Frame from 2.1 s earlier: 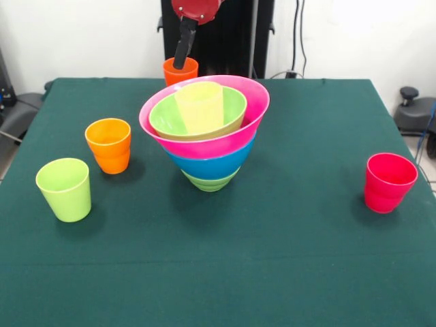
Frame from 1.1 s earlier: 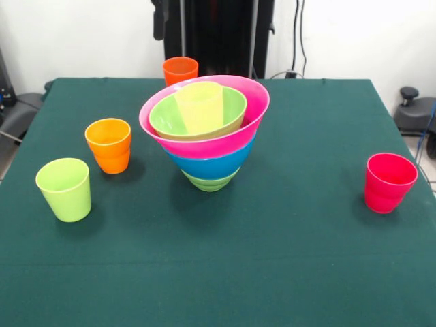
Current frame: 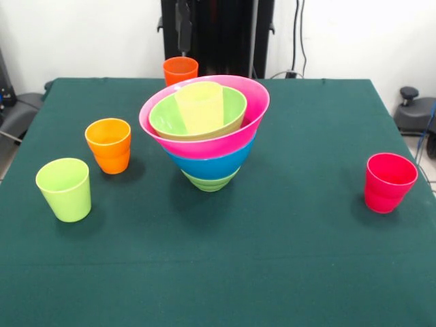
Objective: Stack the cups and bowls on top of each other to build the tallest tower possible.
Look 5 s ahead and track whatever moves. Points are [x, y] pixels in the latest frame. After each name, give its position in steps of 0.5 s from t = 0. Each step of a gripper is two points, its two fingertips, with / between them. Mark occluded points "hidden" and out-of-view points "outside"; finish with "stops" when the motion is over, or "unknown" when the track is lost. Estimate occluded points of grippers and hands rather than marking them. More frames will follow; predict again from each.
gripper: [181, 48]/[179, 33] [182, 53]/[179, 38] [180, 60]/[177, 44] [178, 70]/[174, 54] [160, 75]/[157, 59] [141, 80]/[139, 64] [131, 90]/[130, 73] [122, 97]/[120, 80] [85, 110]/[85, 92] [64, 141]/[64, 121] [77, 157]/[75, 137]

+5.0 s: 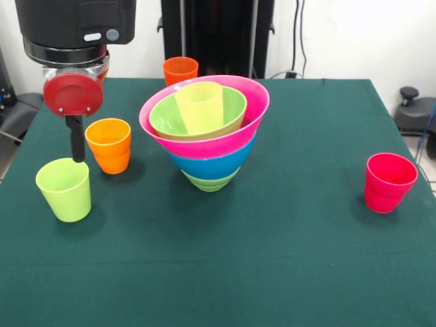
gripper: [76, 157]/[75, 137] [80, 159]/[78, 139] [83, 161]/[81, 141] [84, 174]/[82, 154] [82, 183]/[79, 164] [70, 188]/[68, 168] [68, 194]/[65, 175] [79, 205]/[75, 186] [84, 216]/[78, 197] [91, 215]/[85, 197] [94, 206]/[88, 188]

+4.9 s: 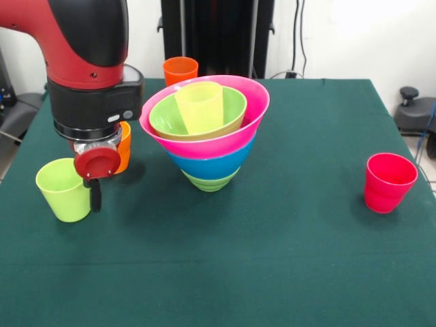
gripper: [94, 208]/[88, 190] [90, 193]/[85, 176] [81, 189]/[77, 172] [71, 190]/[67, 173] [74, 195]/[69, 179] [79, 198]/[73, 181] [83, 202]/[78, 186] [84, 206]/[78, 190] [86, 206]/[80, 190] [87, 205]/[81, 189] [79, 201]/[75, 186]

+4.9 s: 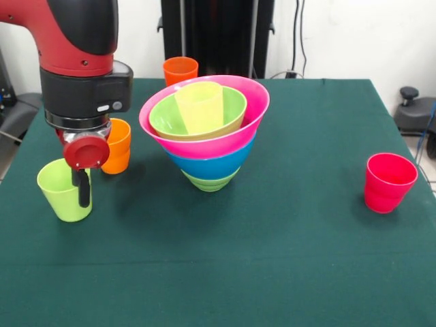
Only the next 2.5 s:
gripper: [83, 203]/[78, 187] [80, 201]/[75, 186] [83, 201]/[78, 185] [84, 194]/[79, 178] [86, 187]/[81, 172] [91, 189]/[86, 174]

